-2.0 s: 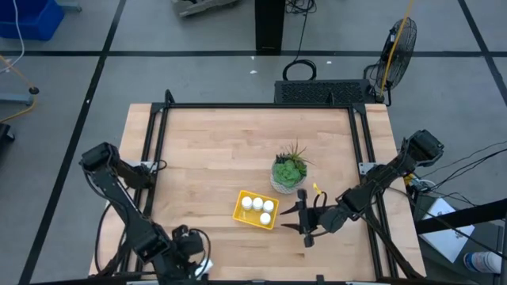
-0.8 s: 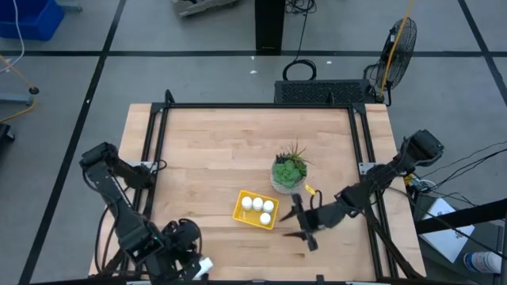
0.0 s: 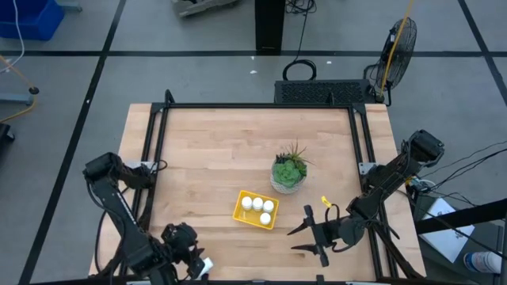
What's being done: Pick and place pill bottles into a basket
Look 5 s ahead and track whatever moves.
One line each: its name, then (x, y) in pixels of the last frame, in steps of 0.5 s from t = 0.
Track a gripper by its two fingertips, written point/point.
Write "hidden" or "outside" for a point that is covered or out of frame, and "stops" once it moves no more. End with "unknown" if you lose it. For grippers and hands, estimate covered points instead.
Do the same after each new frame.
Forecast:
robot's left gripper: (198, 242)/(204, 249) (198, 242)/(204, 249) (202, 238)/(207, 246) (206, 234)/(211, 242) stops
robot's right gripper: (291, 248)/(287, 236) (291, 248)/(287, 236) (291, 248)/(287, 236) (291, 248)/(287, 236) (291, 248)/(287, 235) (300, 232)/(297, 220) (304, 224)/(302, 212) (321, 218)/(318, 205) (326, 207)/(324, 195) (332, 192)/(330, 180) (337, 178)/(336, 166)

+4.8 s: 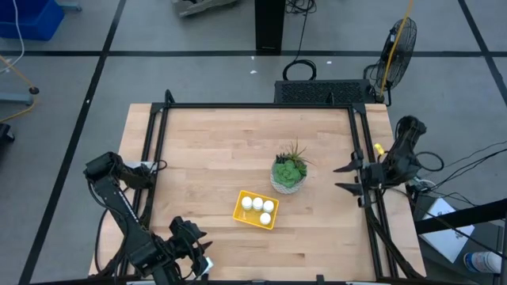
robot's left gripper: (207, 233)/(212, 241) (207, 233)/(212, 242) (207, 233)/(213, 241) (207, 233)/(213, 241) (208, 233)/(213, 241) (209, 234)/(214, 243) (207, 231)/(212, 240) (215, 221)/(221, 229) (220, 240)/(223, 247) (228, 249)/(230, 257) (231, 243)/(234, 250)
robot's right gripper: (337, 182)/(335, 171) (334, 179)/(334, 168) (330, 188)/(329, 177) (343, 214)/(335, 204) (345, 225)/(337, 216) stops

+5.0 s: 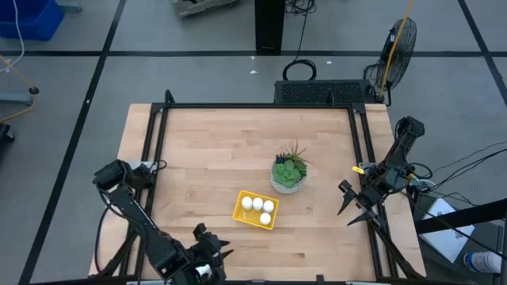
robot's left gripper: (231, 243)/(234, 250) (223, 238)/(232, 253) (214, 238)/(222, 259) (207, 246)/(214, 267) (200, 258)/(207, 278) (193, 262)/(202, 281) (193, 262)/(202, 280) (194, 261)/(203, 278) (194, 261)/(203, 278) (193, 261)/(202, 278) (197, 260)/(206, 275)

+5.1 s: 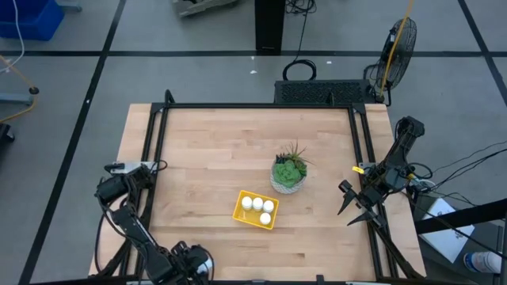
white pill bottle: (203, 267) (203, 266) (209, 259) (212, 256) (213, 256) (213, 256) (214, 255) (218, 251) (227, 249) (234, 247) (234, 243)
robot's left gripper: (198, 260)/(206, 273) (201, 260)/(206, 269) (210, 252)/(215, 262) (212, 251)/(217, 262) (212, 251)/(217, 262) (212, 252)/(217, 262) (214, 250)/(219, 260) (219, 246)/(224, 255) (229, 243)/(233, 253) (236, 242)/(240, 252) (235, 236)/(240, 246)

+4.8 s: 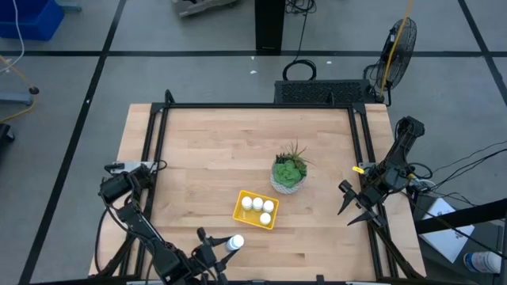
white pill bottle: (234, 244) (236, 243) (237, 243) (240, 244) (242, 243) (245, 242) (246, 241) (246, 242) (247, 243) (249, 241) (253, 238)
robot's left gripper: (235, 237)/(240, 248) (235, 236)/(240, 246) (239, 238)/(244, 249) (241, 237)/(246, 247) (242, 236)/(248, 246) (246, 234)/(251, 244) (247, 236)/(252, 246) (247, 236)/(252, 246) (248, 237)/(253, 247) (249, 234)/(255, 244) (253, 232)/(258, 243)
robot's right gripper: (346, 225)/(337, 215) (346, 225)/(337, 215) (347, 225)/(338, 215) (343, 213)/(336, 202) (330, 212)/(324, 200) (294, 225)/(289, 212) (268, 230)/(264, 217) (268, 238)/(261, 220) (256, 243)/(249, 223) stops

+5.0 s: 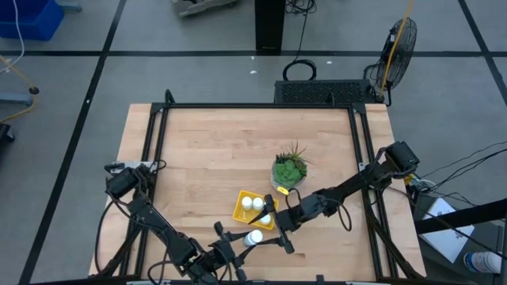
robot's left gripper: (253, 232)/(258, 243) (254, 235)/(258, 245) (254, 236)/(259, 246) (255, 237)/(259, 247) (256, 236)/(260, 246) (256, 235)/(260, 245) (257, 234)/(261, 244) (258, 232)/(262, 242) (258, 232)/(263, 242) (258, 232)/(263, 243) (244, 238)/(249, 250)
robot's right gripper: (255, 243)/(248, 224) (258, 243)/(250, 224) (256, 247)/(248, 228) (259, 245)/(252, 226) (261, 246)/(254, 227) (261, 246)/(254, 226) (261, 247)/(254, 228) (262, 246)/(256, 229) (262, 244)/(257, 232) stops

